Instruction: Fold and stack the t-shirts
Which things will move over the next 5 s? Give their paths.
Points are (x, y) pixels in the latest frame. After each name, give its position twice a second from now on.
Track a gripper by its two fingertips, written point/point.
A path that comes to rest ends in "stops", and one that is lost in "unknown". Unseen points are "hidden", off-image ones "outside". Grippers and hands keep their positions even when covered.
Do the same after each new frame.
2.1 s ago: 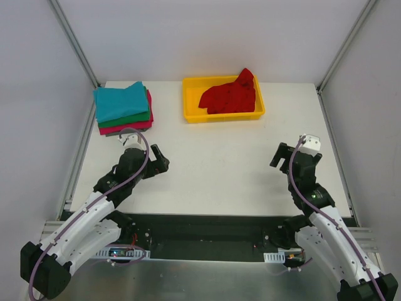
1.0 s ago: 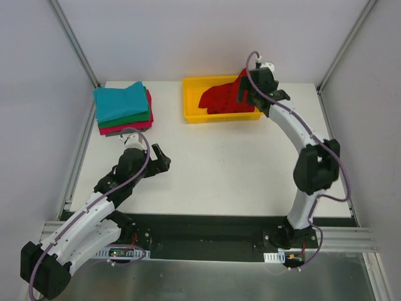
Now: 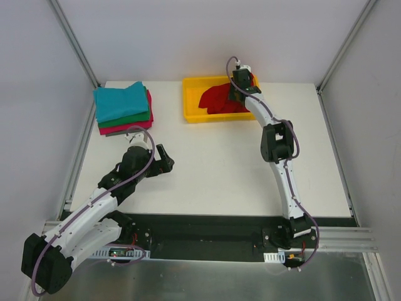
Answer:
red t-shirt: (231, 96) (230, 97) (223, 57) (215, 126) (214, 186) (214, 186) (213, 185) (213, 183) (214, 182) (214, 182) (213, 164)
robot's left gripper: (153, 165)/(173, 160) (152, 165)/(171, 160) (151, 164)/(171, 160) (149, 163)/(168, 157) (150, 173)/(169, 166) (151, 197)/(169, 186) (156, 192)/(175, 182) (148, 175)/(167, 165) (132, 193)/(148, 181) (150, 181)/(154, 178) (148, 159)/(149, 158)
robot's right gripper: (233, 96)/(238, 96) (233, 94)/(234, 94) (226, 23)/(226, 23) (230, 29)/(230, 29) (265, 154)/(286, 160) (234, 165)/(252, 162) (218, 159)/(233, 155) (227, 156)/(231, 155) (237, 149)/(237, 149) (245, 152)/(245, 152) (271, 139)/(271, 139)

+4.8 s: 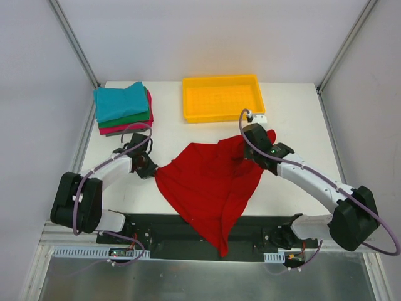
red t-shirt: (215, 182) (210, 139) (210, 155) (218, 162) (221, 162) (221, 162) (221, 162) (224, 162) (233, 153) (211, 134) (228, 154)
robot's left gripper: (154, 174)/(155, 174) (120, 118)/(121, 117) (103, 106)/(103, 105) (139, 114)/(156, 107) (159, 183)/(178, 179) (176, 192)/(185, 189) (183, 188)/(183, 188) (182, 170)/(182, 170) (144, 105)/(145, 105) (68, 79)/(68, 79) (94, 61)/(95, 61)
robot's right gripper: (251, 149)/(251, 149) (313, 117)/(314, 117) (338, 121)/(338, 121) (299, 153)/(299, 153) (290, 168)/(290, 168) (289, 167)/(289, 167) (289, 167)/(289, 167) (288, 162)/(288, 162) (315, 116)/(315, 116) outside (378, 79)/(379, 79)

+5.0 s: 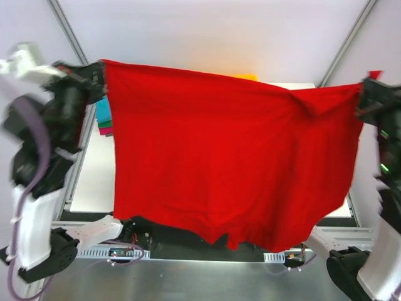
red t-shirt: (229, 156) (220, 177) (218, 180) (216, 186) (212, 188) (212, 188) (212, 188) (214, 183) (219, 173) (221, 169) (221, 169)
robot's left gripper: (103, 60)/(103, 60) (158, 118)/(158, 118) (157, 123)/(157, 123) (149, 129)/(149, 129) (144, 136)/(145, 136) (136, 143)/(150, 135) (157, 137)/(175, 129) (156, 146)/(174, 137) (154, 145)/(171, 135) (143, 158)/(160, 146) (132, 205)/(145, 189)
robot's right gripper: (366, 77)/(366, 77) (281, 124)/(281, 124) (274, 135)/(274, 135) (269, 160)/(270, 160) (260, 186)/(261, 186) (246, 182)/(267, 186) (253, 171)/(273, 178) (256, 151)/(274, 158) (255, 133)/(273, 139) (264, 146)/(285, 149) (259, 176)/(280, 179)

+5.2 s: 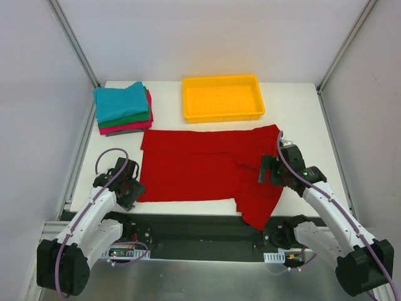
robot's left gripper: (134, 205)/(142, 194) (138, 201)/(141, 197) (141, 195)/(141, 195) (140, 194)/(141, 194) (141, 193)/(141, 193) (140, 191)/(140, 190) (139, 188)/(140, 187) stops
robot's right gripper: (260, 178)/(281, 180) (259, 182)/(280, 184) (253, 194)/(274, 193) (251, 216)/(267, 213) (255, 214)/(265, 213) (263, 209)/(263, 209) (260, 190)/(266, 191) (260, 200)/(272, 203) (262, 201)/(271, 204) (265, 200)/(265, 200) (265, 215)/(265, 215)

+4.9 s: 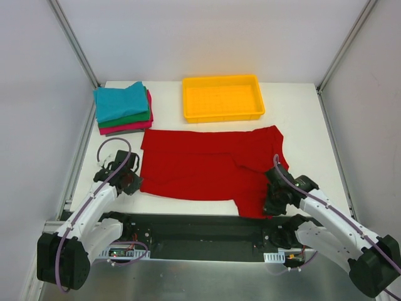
red t-shirt: (219, 167) (218, 166) (217, 158) (217, 156) (217, 156) (217, 156) (217, 152) (216, 152) (215, 153) (215, 154) (222, 155)
robot's left gripper: (138, 186)/(139, 186) (138, 180)/(139, 180) (141, 165)/(142, 165) (143, 156)/(143, 156) (136, 158)/(152, 143) (153, 157)/(170, 144) (151, 170)/(168, 158) (149, 173)/(167, 161) (149, 176)/(166, 164) (150, 171)/(167, 160) (159, 170)/(178, 161)
robot's right gripper: (264, 214)/(264, 214) (268, 194)/(268, 194) (269, 164)/(269, 164) (268, 146)/(268, 146) (258, 137)/(275, 141) (241, 154)/(258, 159) (235, 132)/(251, 139) (237, 128)/(253, 134) (212, 134)/(228, 137) (225, 147)/(242, 151) (243, 151)/(259, 159)

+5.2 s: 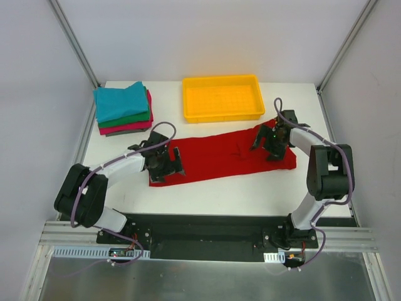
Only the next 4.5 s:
red t-shirt: (226, 155) (239, 157) (239, 157) (239, 157) (238, 158) (238, 160) (240, 167) (243, 167) (246, 163) (250, 160)
robot's left gripper: (166, 182)/(185, 175) (181, 201)/(201, 199) (162, 175)/(181, 167) (154, 170)/(164, 164) (165, 169)/(166, 169) (165, 184)/(165, 183) (170, 197)/(171, 196) (173, 180)/(174, 180) (199, 155)/(200, 154) (214, 142)/(214, 141)
robot's right gripper: (251, 150)/(267, 158) (265, 137)/(281, 144) (252, 134)/(273, 133) (176, 202)/(187, 185) (177, 206)/(183, 194) (195, 206)/(196, 205) (201, 231)/(202, 231) (204, 221)/(204, 220) (232, 191)/(232, 190) (252, 176)/(253, 176)

